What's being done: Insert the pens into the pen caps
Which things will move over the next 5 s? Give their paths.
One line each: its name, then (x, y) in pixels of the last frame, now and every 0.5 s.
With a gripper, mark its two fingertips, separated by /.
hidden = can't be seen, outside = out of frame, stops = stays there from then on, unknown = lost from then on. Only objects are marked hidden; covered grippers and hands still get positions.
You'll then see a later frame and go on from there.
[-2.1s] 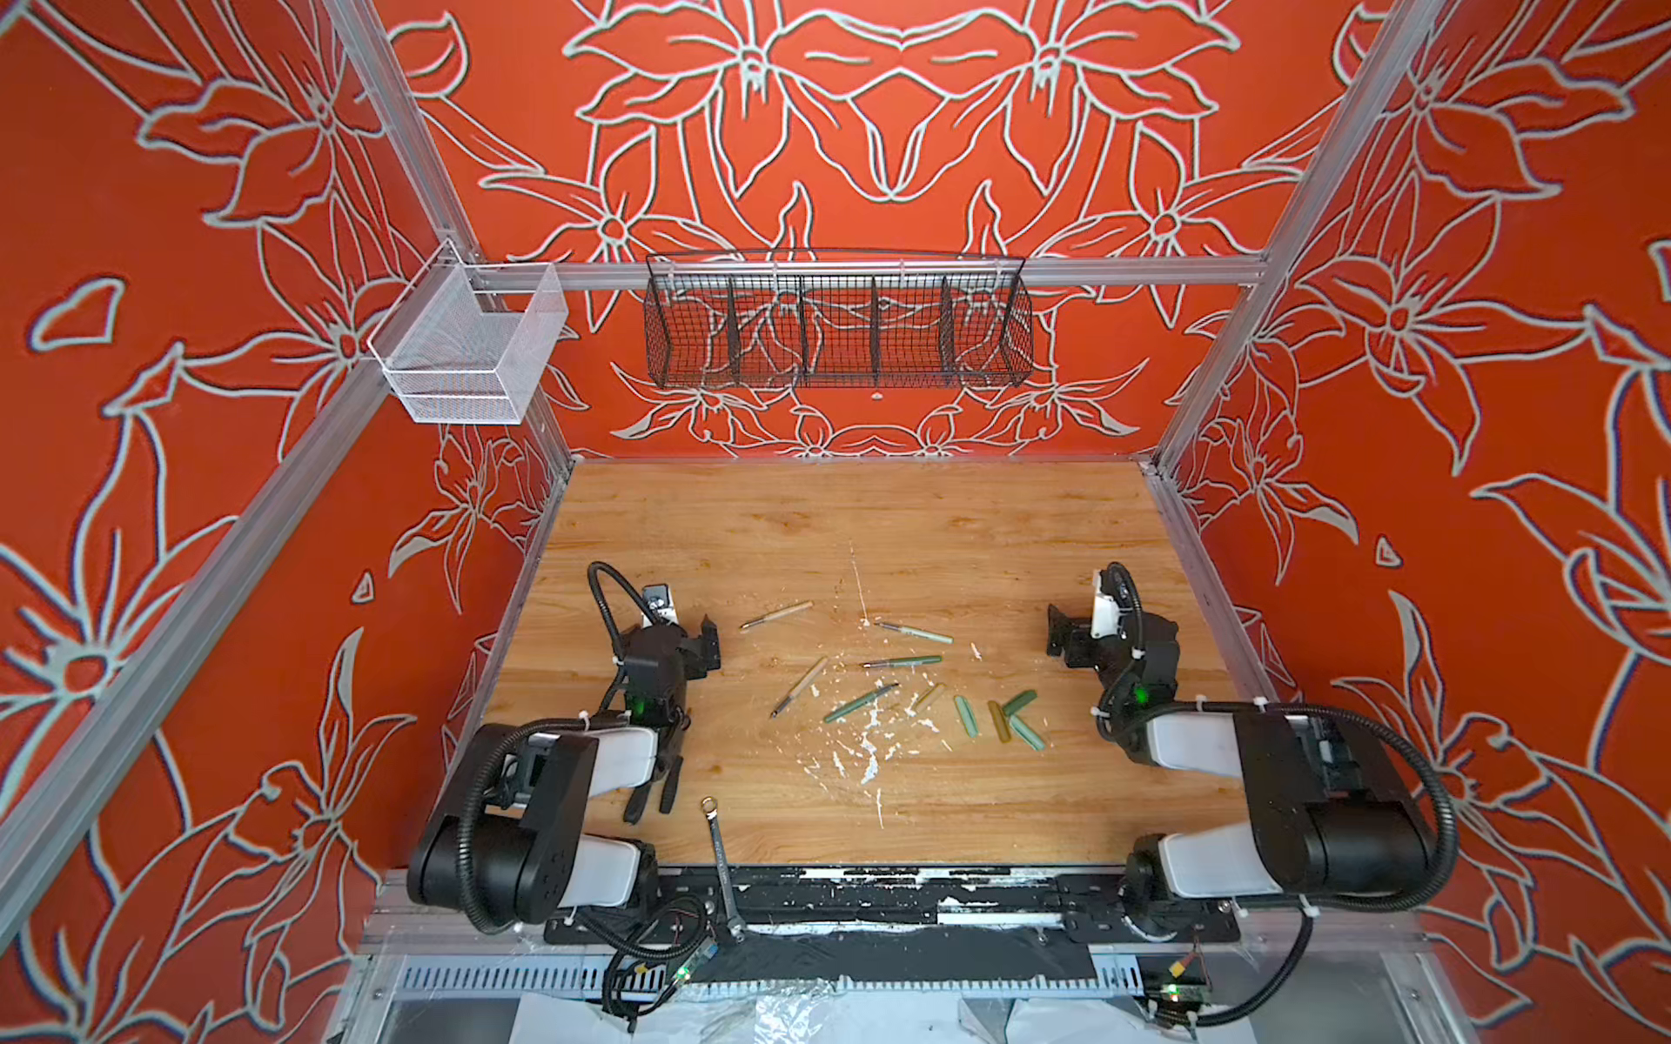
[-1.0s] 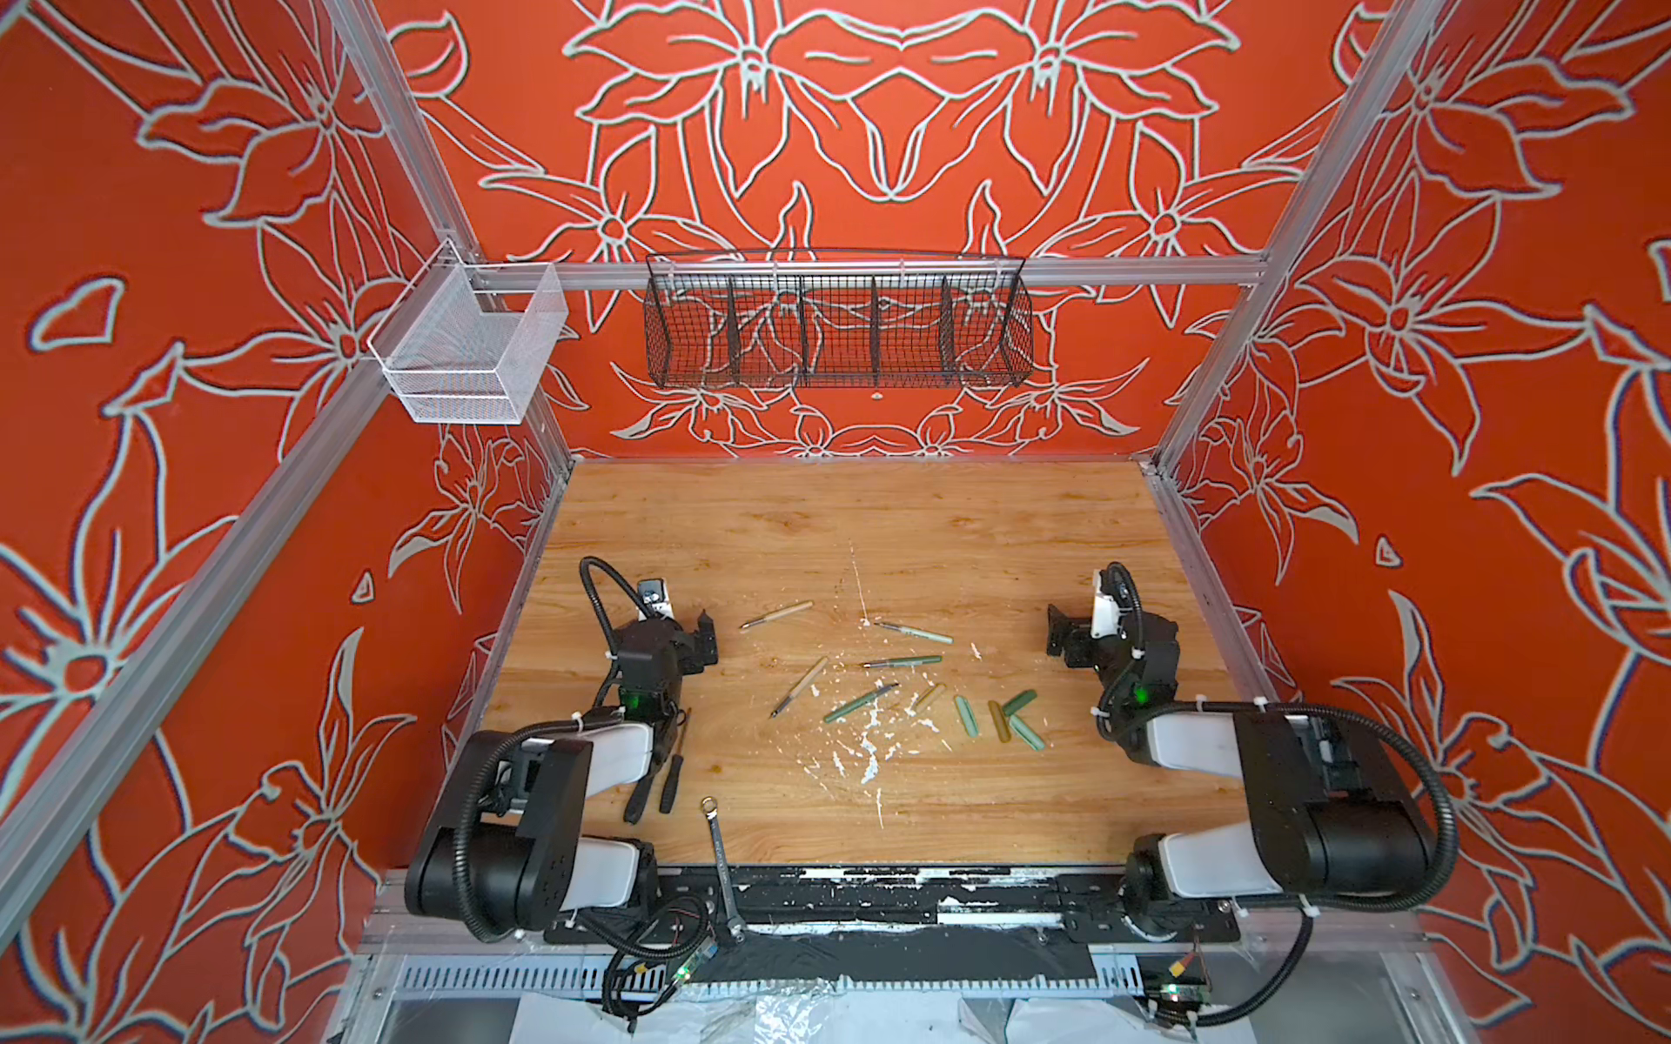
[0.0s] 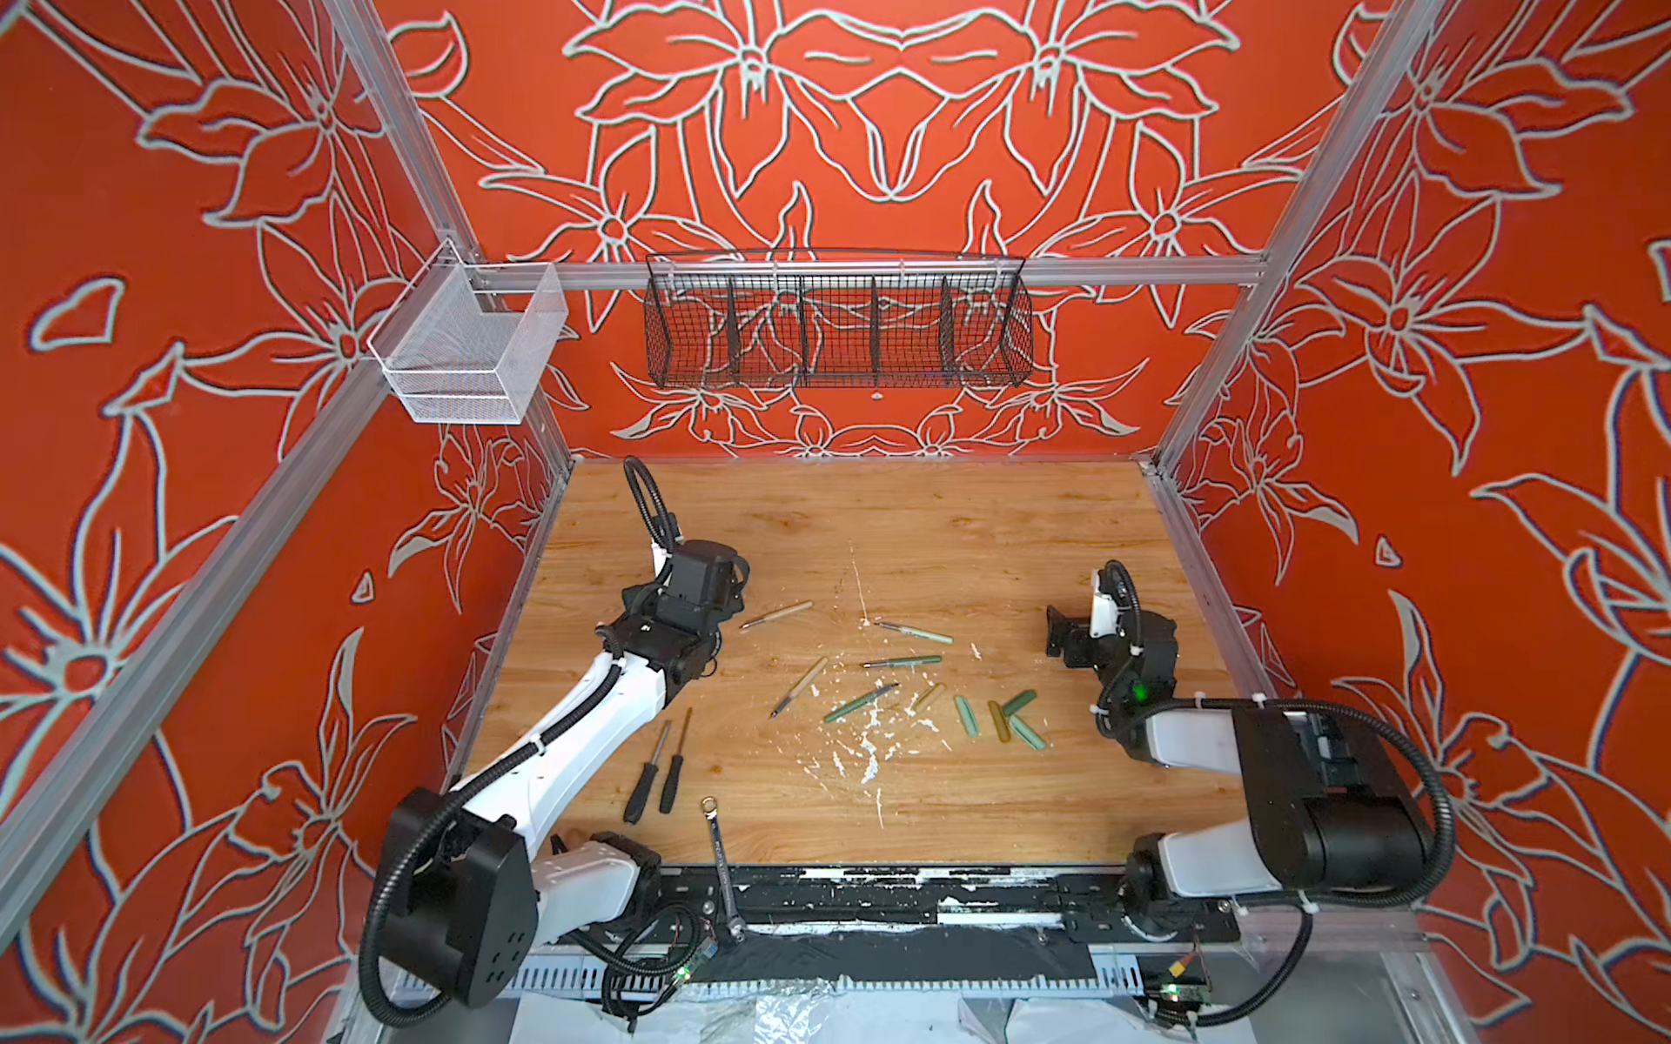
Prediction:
light green pen: (911, 632) (911, 632) (911, 632) (911, 632) (911, 632) (911, 632) (911, 632) (911, 632) (911, 632) (909, 636) (906, 595)
robot's left gripper: (648, 583)/(712, 567) (678, 604)/(742, 593) (725, 599)/(786, 592) (730, 602)/(791, 598) (734, 592)/(795, 590) (734, 587)/(795, 586) (730, 595)/(792, 593) (723, 603)/(785, 600) (722, 601)/(784, 598) (723, 604)/(784, 601) (781, 598)/(835, 604)
robot's right gripper: (1052, 608)/(1112, 604) (1016, 587)/(1076, 576) (931, 619)/(980, 597) (924, 634)/(970, 612) (922, 645)/(967, 621) (919, 652)/(962, 627) (902, 644)/(943, 617) (894, 648)/(924, 624) (890, 632)/(905, 619) (890, 626)/(893, 623) (886, 576)/(890, 573)

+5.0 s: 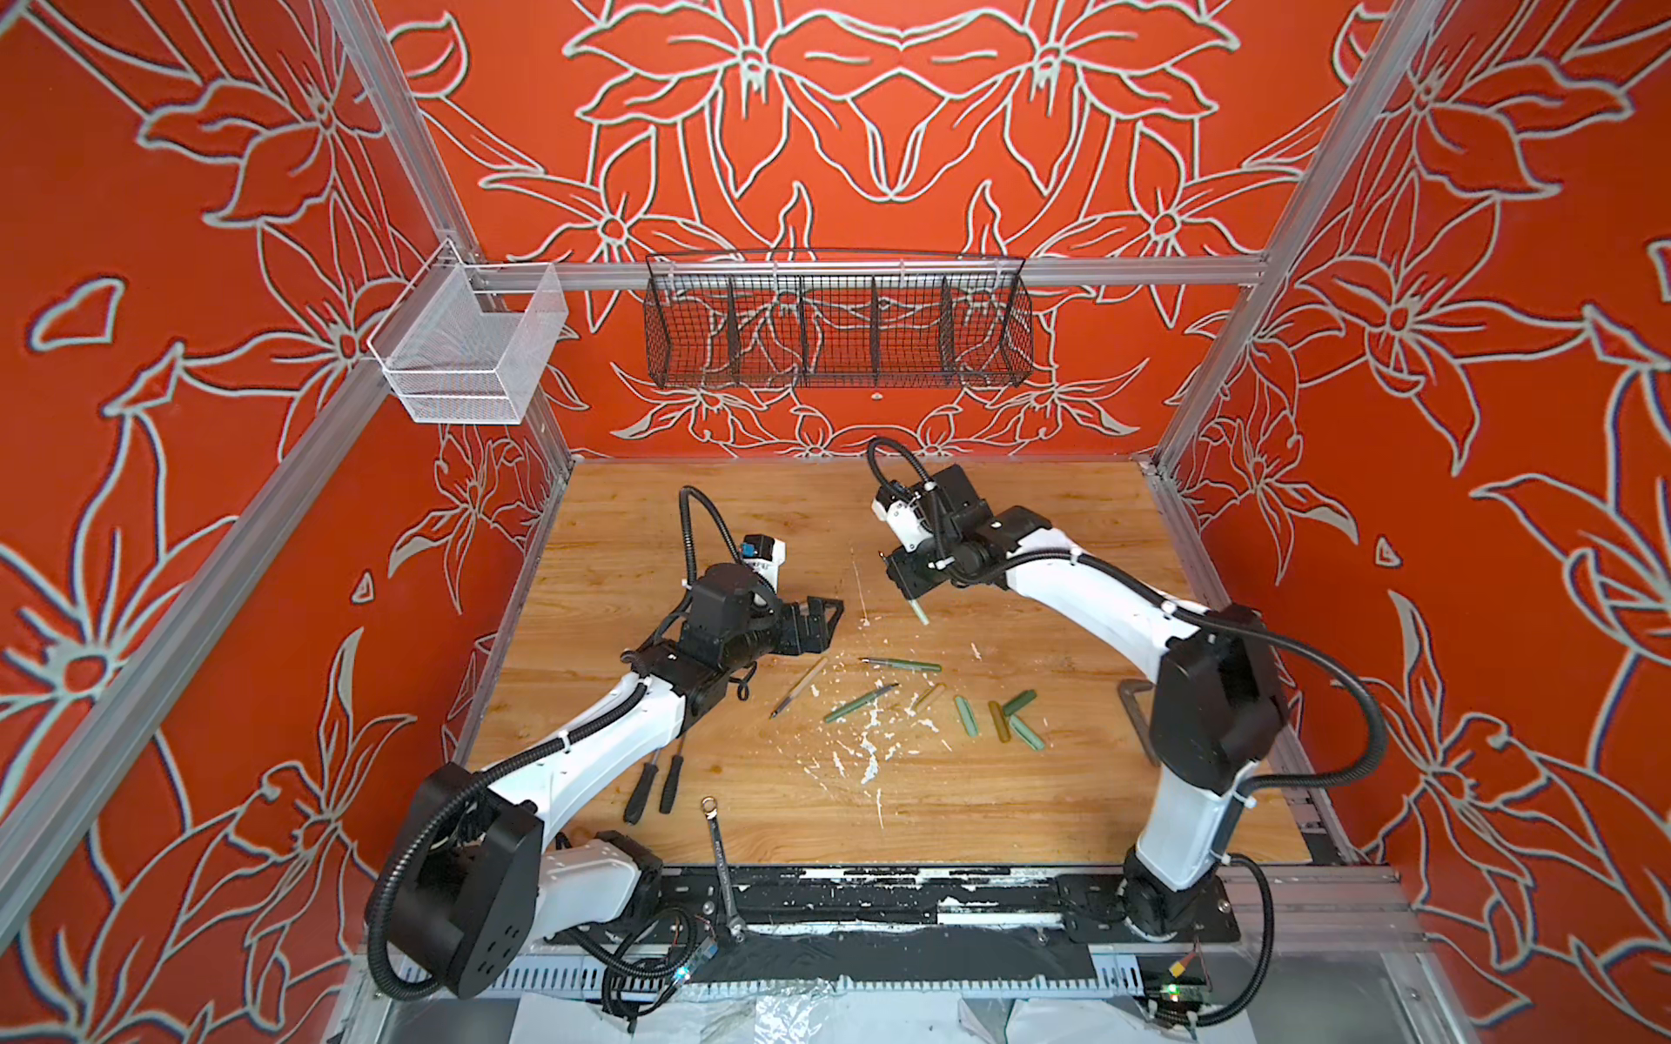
light green pen: (906, 592) (895, 613) (895, 581) (887, 568) (836, 595) (820, 625) (819, 633) (829, 628) (856, 632) (880, 650) (879, 647)
light green pen cap: (966, 715) (966, 715) (966, 715) (966, 715) (966, 715) (966, 715) (966, 715) (963, 700) (943, 645) (904, 602) (894, 588)
robot's left gripper: (786, 597)/(839, 604) (857, 597)/(885, 614) (897, 610)/(903, 615) (886, 603)/(888, 604) (827, 633)/(830, 634) (805, 670)/(807, 672) (806, 670)/(809, 672) (822, 660)/(825, 661) (848, 673)/(851, 674) (871, 687)/(873, 688) (871, 677)/(873, 678)
robot's right gripper: (886, 573)/(891, 570) (886, 580)/(889, 580) (889, 560)/(892, 560) (897, 593)/(927, 592) (941, 692)/(974, 689) (951, 715)/(972, 711) (952, 711)/(960, 708) (960, 699)/(967, 697) (942, 627)/(948, 626) (898, 581)/(903, 582) (891, 572)/(895, 573)

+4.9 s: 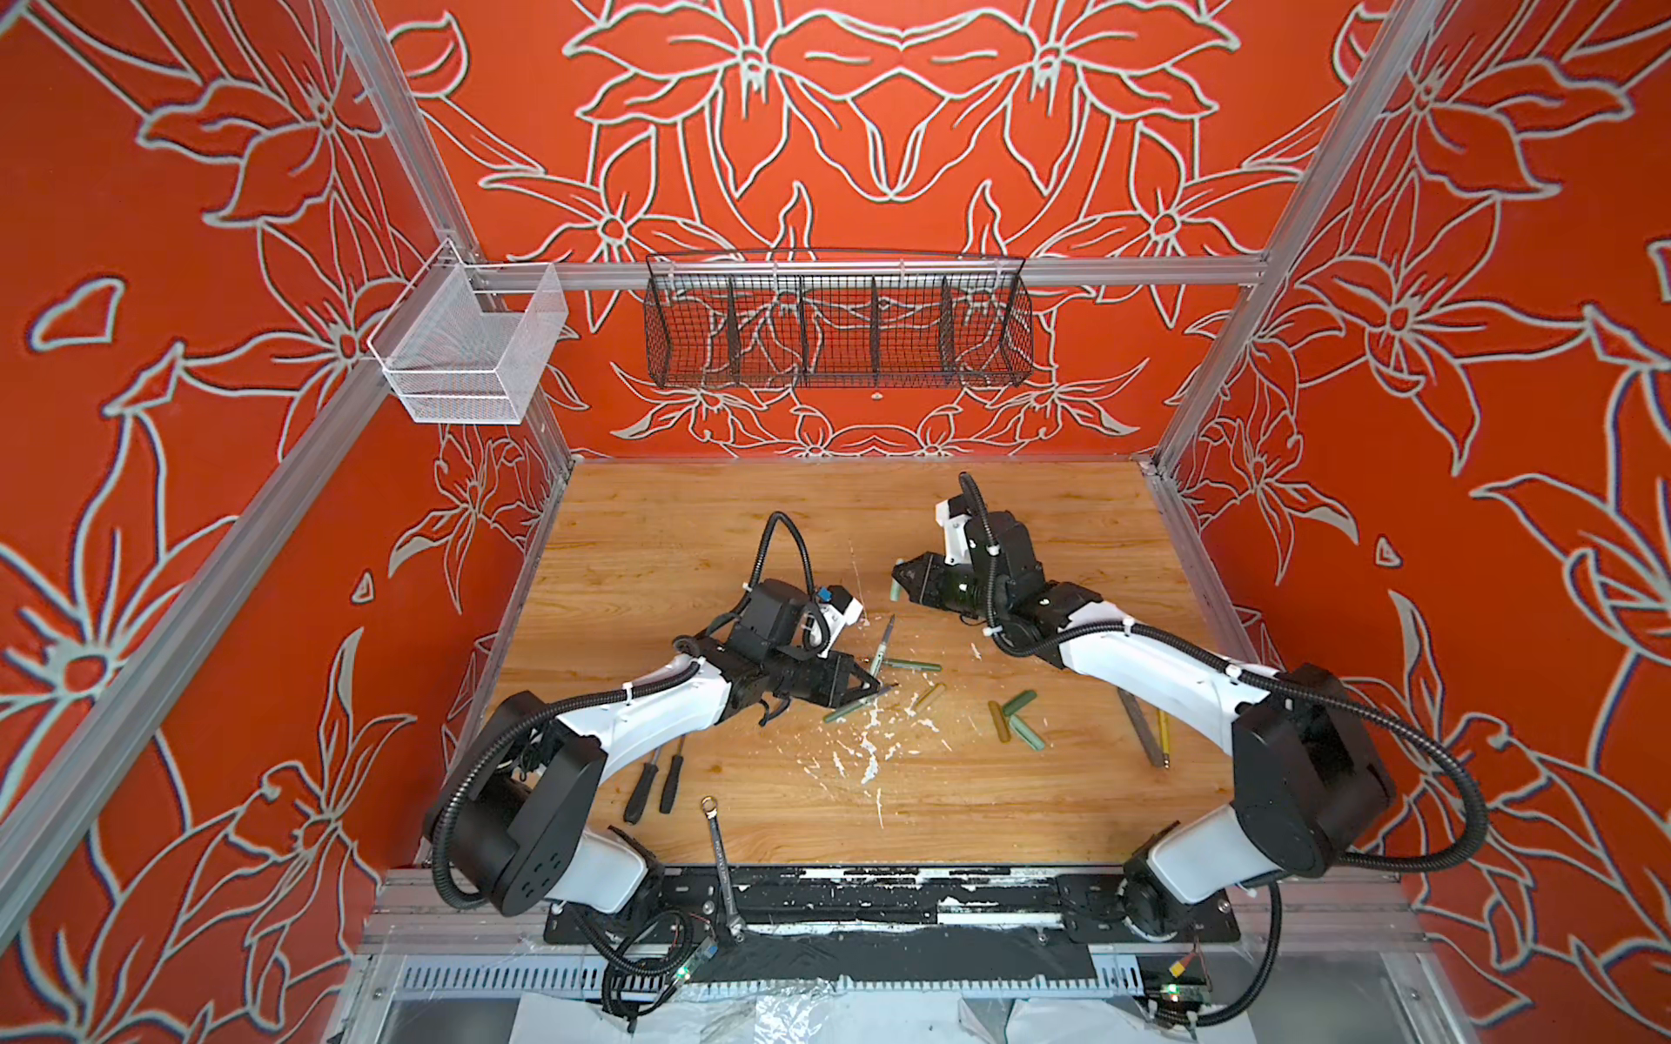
light green pen: (880, 650) (875, 637) (870, 632) (865, 627) (860, 622) (855, 619) (860, 616) (862, 610) (860, 581) (867, 513) (867, 562)
light green pen cap: (895, 587) (888, 590) (883, 587) (878, 585) (869, 591) (861, 592) (865, 590) (869, 584) (867, 553) (872, 479) (874, 526)
robot's left gripper: (871, 682)/(873, 683) (864, 670)/(866, 670) (861, 663)/(864, 664) (858, 658)/(860, 659) (859, 648)/(861, 649) (854, 642)/(856, 643) (851, 644)/(853, 645) (856, 633)/(858, 634) (856, 624)/(858, 625) (868, 538)/(870, 539) (864, 596)/(865, 598)
robot's right gripper: (892, 571)/(897, 572) (886, 573)/(890, 575) (880, 574)/(885, 576) (875, 572)/(879, 574) (868, 573)/(872, 575) (860, 575)/(864, 576) (861, 588)/(865, 589) (868, 579)/(872, 581) (862, 582)/(866, 584) (853, 661)/(853, 661) (878, 584)/(900, 579)

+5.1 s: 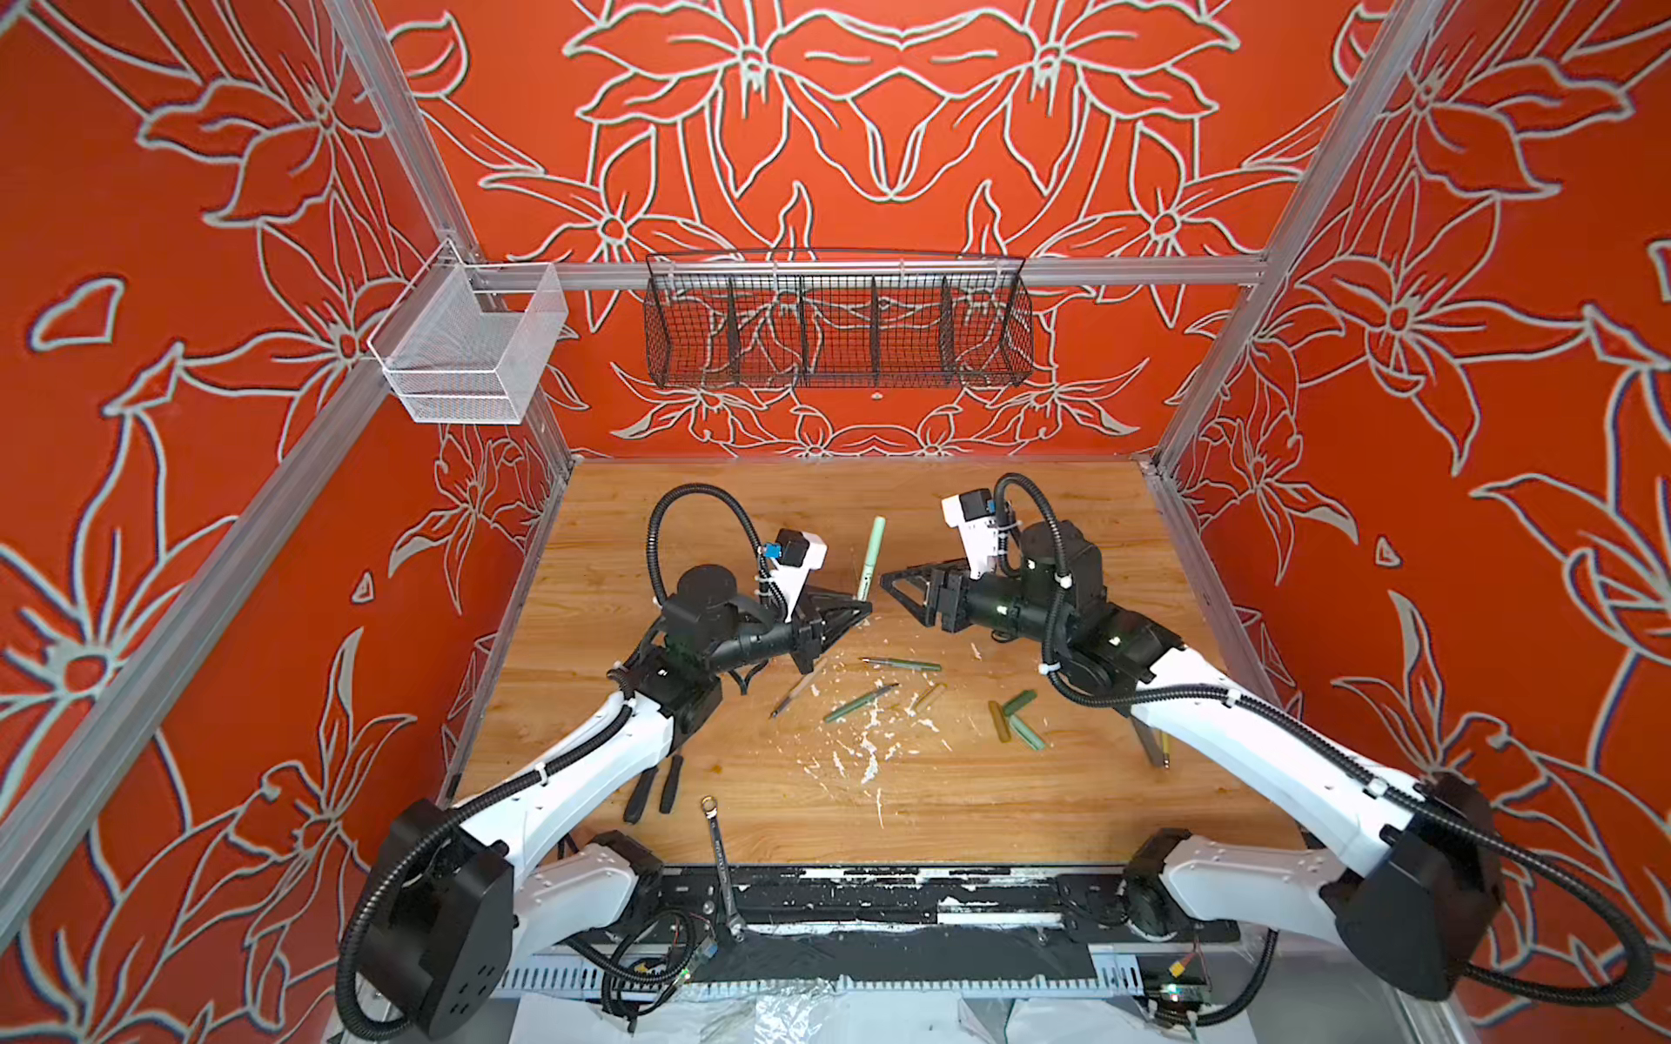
light green pen: (867, 572) (892, 577) (924, 561) (993, 587) (1031, 611) (1031, 611) (1031, 611) (1031, 611) (1031, 611) hidden hidden
light green pen cap: (875, 535) (903, 541) (937, 519) hidden hidden (1010, 585) hidden hidden hidden hidden hidden
robot's left gripper: (866, 606)/(868, 608) (878, 627)/(879, 629) (837, 600)/(876, 628) (767, 607)/(825, 626) (750, 629)/(809, 647) (753, 635)/(812, 649) (744, 618)/(805, 628) (740, 620)/(801, 626) (717, 623)/(780, 625) stops
robot's right gripper: (879, 580)/(901, 574) (876, 570)/(884, 566) (927, 527)/(934, 528) (997, 562)/(1006, 561) (1014, 594)/(1027, 589) (1002, 598)/(1041, 586) (990, 665)/(1035, 657) (915, 665)/(950, 657) (868, 660)/(896, 644) (865, 669)/(884, 654) (880, 659)/(886, 652)

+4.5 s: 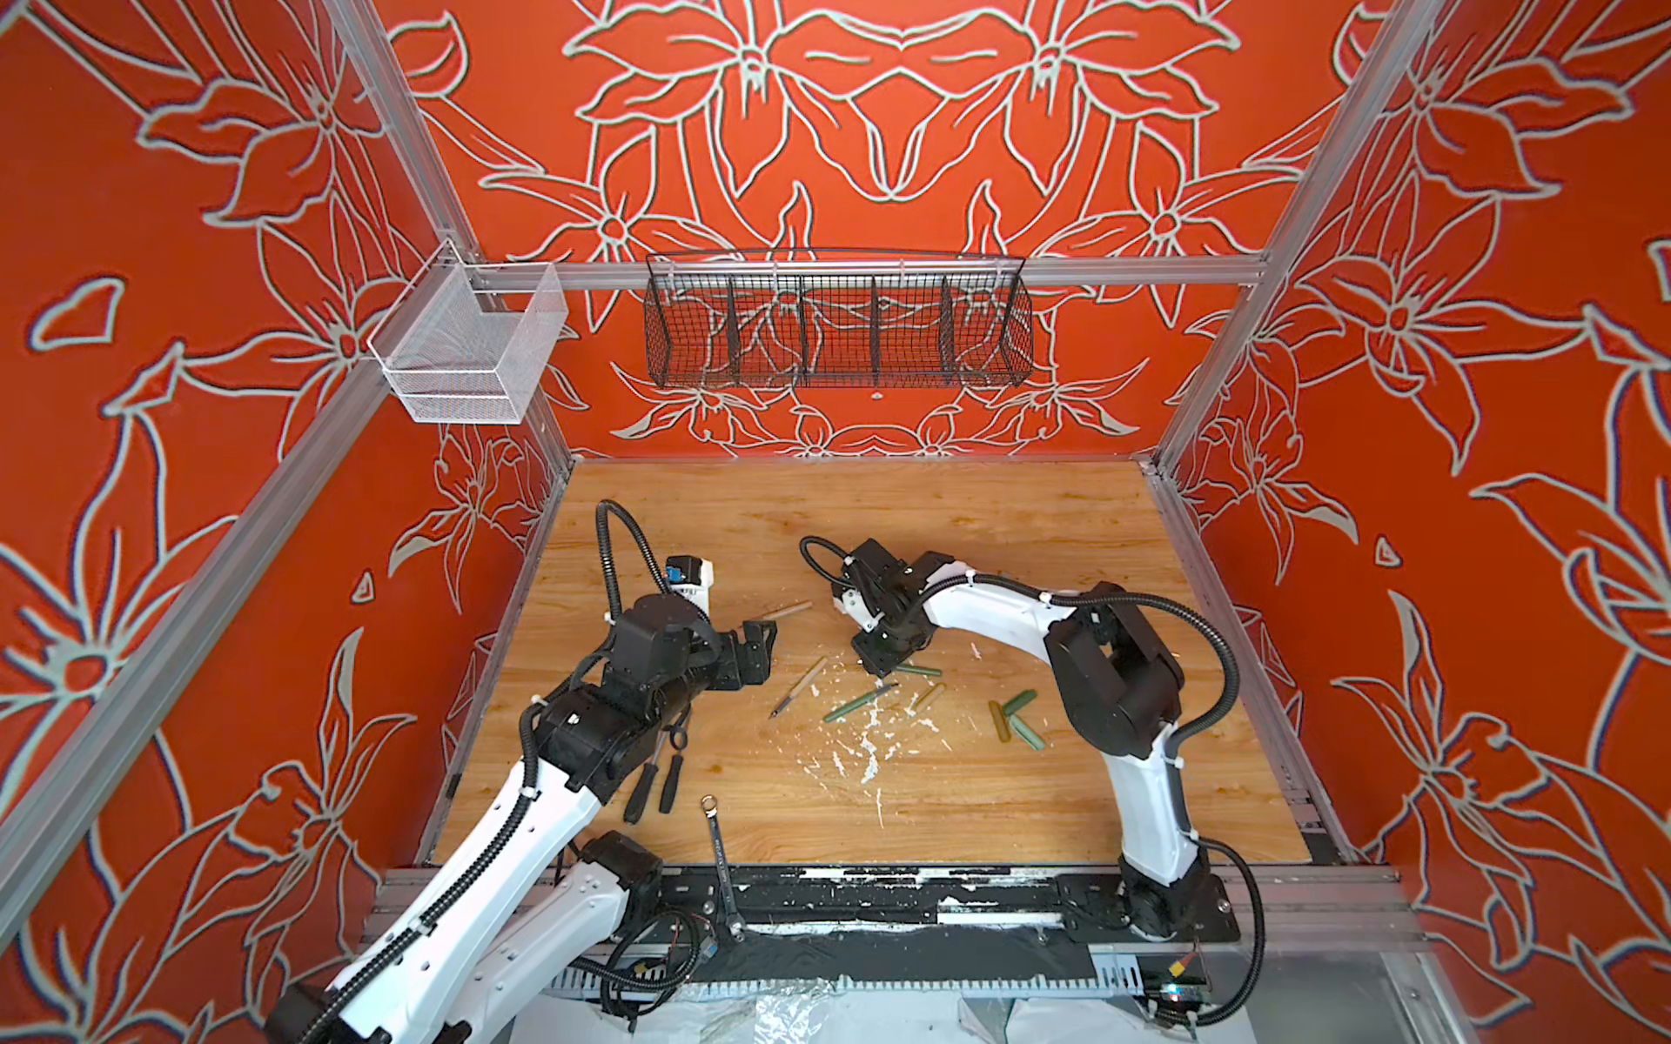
dark green pen: (901, 668) (912, 649) (924, 629) (919, 611) (888, 600) (883, 609) (876, 624) (858, 663) (843, 694) stops
robot's left gripper: (708, 622)/(772, 625) (711, 624)/(774, 626) (761, 627)/(815, 635) (832, 616)/(874, 635) (881, 604)/(897, 617) (895, 604)/(897, 606) (880, 630)/(882, 631) (850, 685)/(852, 686) (847, 699)/(848, 701) stops
robot's right gripper: (865, 669)/(884, 654) (880, 659)/(886, 652) (901, 632)/(905, 628) (899, 583)/(904, 581) (878, 568)/(882, 567) (882, 571)/(886, 569) (909, 608)/(937, 603) (954, 687)/(987, 682) (971, 705)/(996, 700) (979, 719)/(1005, 713) (986, 728)/(1005, 723)

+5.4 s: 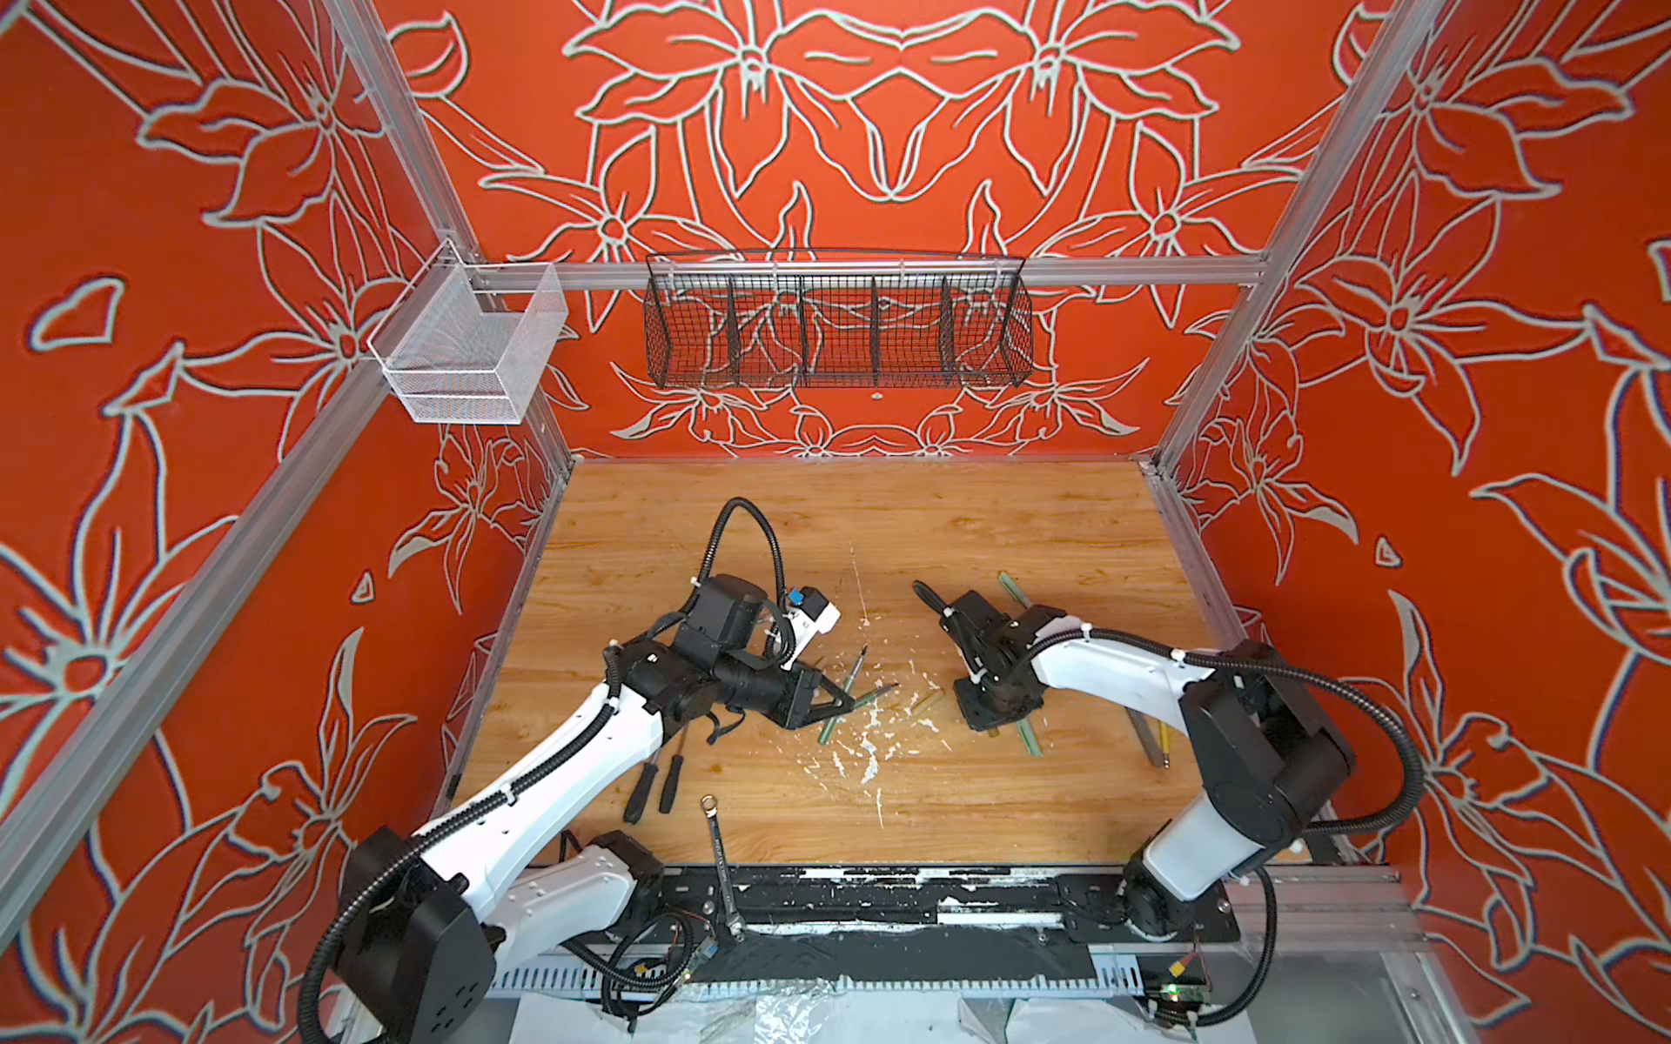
dark green pen: (843, 694) (849, 699) (872, 718) (885, 710) (888, 705) (885, 697) (882, 694) (880, 682) (878, 677) (882, 667) (892, 649)
olive brown pen cap: (990, 718) (961, 699) (932, 671) (916, 650) (909, 647) (903, 647) (898, 645) (892, 643) (888, 640) (892, 634) (900, 622)
robot's left gripper: (847, 700)/(849, 702) (854, 705)/(856, 706) (877, 726)/(879, 727) (888, 715)/(890, 716) (890, 708)/(892, 709) (888, 700)/(889, 700) (887, 694)/(889, 695) (887, 675)/(889, 677) (886, 660)/(888, 661) (889, 650)/(891, 651) (896, 636)/(898, 637)
robot's right gripper: (980, 719)/(988, 717) (947, 699)/(954, 698) (922, 659)/(928, 658) (907, 633)/(913, 634) (901, 630)/(906, 631) (899, 631)/(904, 632) (896, 629)/(902, 630) (890, 623)/(895, 624) (886, 623)/(891, 625) (889, 618)/(894, 620) (897, 607)/(902, 609)

